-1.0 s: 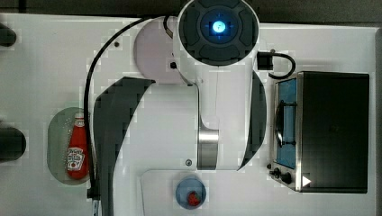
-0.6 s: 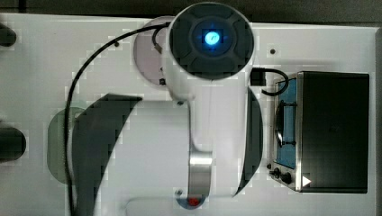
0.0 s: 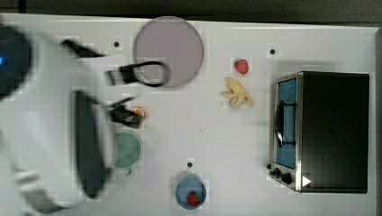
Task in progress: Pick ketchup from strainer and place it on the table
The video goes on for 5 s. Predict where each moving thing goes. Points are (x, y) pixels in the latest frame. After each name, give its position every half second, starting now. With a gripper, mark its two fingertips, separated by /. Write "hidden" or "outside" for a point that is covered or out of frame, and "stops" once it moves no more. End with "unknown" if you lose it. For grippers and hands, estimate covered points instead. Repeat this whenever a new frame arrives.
red ketchup bottle: hidden (78, 147) (78, 147) (78, 147) (78, 147) (79, 147) (75, 145) (51, 135) (63, 104) hidden hidden
gripper: (127, 118)/(90, 101) (63, 151)/(27, 148) (56, 159)/(24, 159) (73, 158)/(45, 157) (83, 154)/(56, 151) (87, 153)/(65, 151) (82, 154)/(63, 152) (57, 145)/(34, 142) (67, 115)/(43, 110) (162, 83)/(141, 75) (253, 101)/(234, 90)

